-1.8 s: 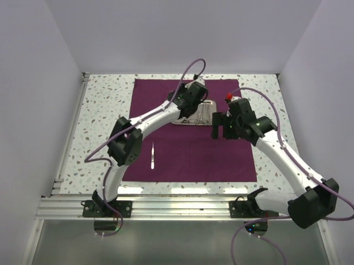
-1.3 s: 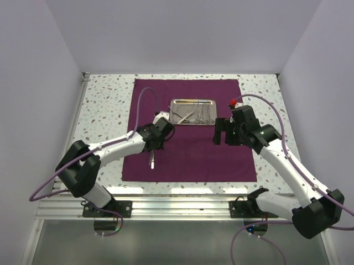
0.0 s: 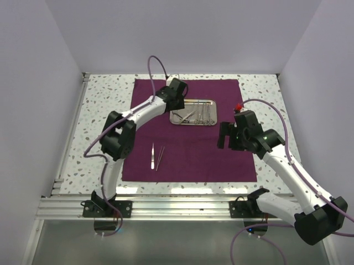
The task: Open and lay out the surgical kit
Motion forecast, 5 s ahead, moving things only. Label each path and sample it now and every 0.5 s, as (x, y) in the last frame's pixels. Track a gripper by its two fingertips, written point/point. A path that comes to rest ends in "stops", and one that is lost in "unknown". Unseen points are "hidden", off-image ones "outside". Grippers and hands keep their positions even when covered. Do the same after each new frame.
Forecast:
robot's left gripper: (174, 106)/(181, 106) (172, 113)/(180, 111) (172, 114)/(180, 113) (176, 111)/(181, 111) (180, 110)/(180, 110) (174, 107)/(185, 106) (175, 99)/(185, 98) (175, 103)/(181, 102) (178, 103)/(178, 103) (177, 102)/(177, 102) (176, 84)/(176, 84)

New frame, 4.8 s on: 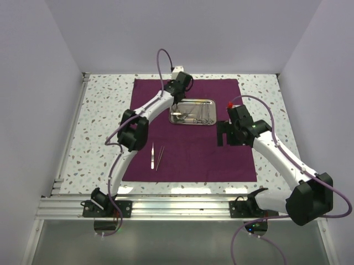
steel scalpel handle: (175, 112) (175, 112) (175, 112) (175, 112) (175, 112) (175, 111) (175, 109) (174, 105) (179, 119) (188, 146) (192, 157)
robot's left gripper: (176, 94)/(176, 94) (177, 77)/(177, 77) (171, 85)/(187, 85) (169, 87)/(183, 86) (173, 93)/(184, 93) (173, 95)/(180, 95) (176, 96)/(176, 96) (176, 96)/(176, 96) (175, 84)/(176, 84) (195, 145)/(195, 145) (191, 155)/(203, 153)
robot's right gripper: (220, 143)/(239, 142) (220, 142)/(239, 141) (219, 141)/(239, 141) (222, 144)/(242, 144) (221, 144)/(242, 145) (222, 144)/(242, 145) (223, 146)/(243, 146) (222, 146)/(243, 145) (224, 145)/(244, 145) (228, 150)/(248, 152) (230, 155)/(251, 158)

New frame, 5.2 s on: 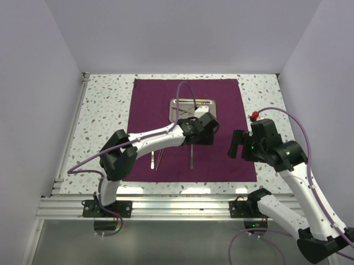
steel tweezers: (183, 110) hidden (183, 110) (183, 111) (184, 113) (184, 113) (184, 113) (184, 107) (183, 122) (171, 119) (159, 147)
robot's left gripper: (197, 140)/(209, 141) (180, 108)/(187, 114) (186, 102)/(190, 109) (189, 106)/(192, 110) (190, 108)/(192, 112) (190, 111)/(192, 114) (191, 111)/(191, 111) (193, 99)/(193, 99) (190, 117)/(190, 117) (179, 105)/(179, 105) (158, 147)/(158, 147)
robot's right gripper: (229, 153)/(250, 156) (229, 141)/(250, 144) (225, 139)/(246, 140) (224, 137)/(245, 138) (224, 136)/(245, 138) (225, 136)/(246, 137) (225, 136)/(246, 138) (225, 137)/(246, 139) (224, 140)/(244, 142) (221, 147)/(241, 149) (222, 149)/(241, 151)

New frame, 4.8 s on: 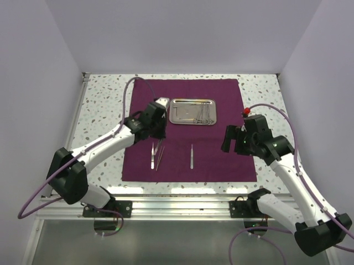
steel tweezers: (160, 142) (157, 152) (155, 160) stops
steel scalpel handle: (185, 105) (185, 105) (185, 105) (185, 105) (185, 105) (184, 105) (183, 106) (182, 106) (178, 104) (180, 104) (182, 103)
robot's left gripper: (165, 133)/(165, 133) (154, 144)/(159, 144) (169, 114)/(173, 116) (190, 96)/(193, 99) (191, 100)/(193, 103) (189, 104)/(192, 106) (187, 105)/(188, 106) (186, 104)/(186, 104) (182, 97)/(182, 97) (179, 96)/(179, 96) (178, 91)/(178, 91)

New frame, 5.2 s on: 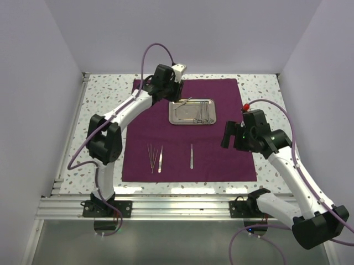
steel scalpel handle: (183, 103) (183, 105) (183, 105) (183, 107) (184, 109) stops
robot's left gripper: (176, 96)/(181, 98) (181, 102)/(187, 106) (185, 101)/(189, 105) (182, 104)/(185, 107) (183, 108)/(185, 111) (185, 110)/(185, 110) (186, 110)/(186, 110) (181, 106)/(187, 110) (189, 102)/(195, 105) (191, 103)/(194, 104) (186, 103)/(187, 103)

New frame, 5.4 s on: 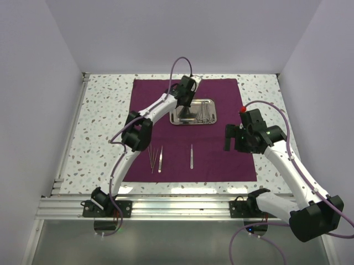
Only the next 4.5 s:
steel scalpel handle: (184, 110) (178, 111) (177, 110) (178, 121) (188, 147) (189, 153) stops
robot's left gripper: (187, 104)/(187, 104) (184, 103)/(184, 103) (181, 102)/(181, 102) (181, 111)/(181, 111) (191, 139)/(191, 139) (191, 133)/(199, 133) (193, 99)/(199, 100) (195, 104)/(200, 105) (197, 104)/(202, 106) (190, 102)/(194, 103)
robot's right gripper: (225, 149)/(245, 150) (224, 148)/(245, 150) (225, 145)/(246, 147) (227, 144)/(247, 146) (230, 149)/(250, 152) (232, 153)/(253, 156) (235, 148)/(256, 151) (235, 145)/(256, 149) (236, 145)/(258, 148) (237, 145)/(260, 148)

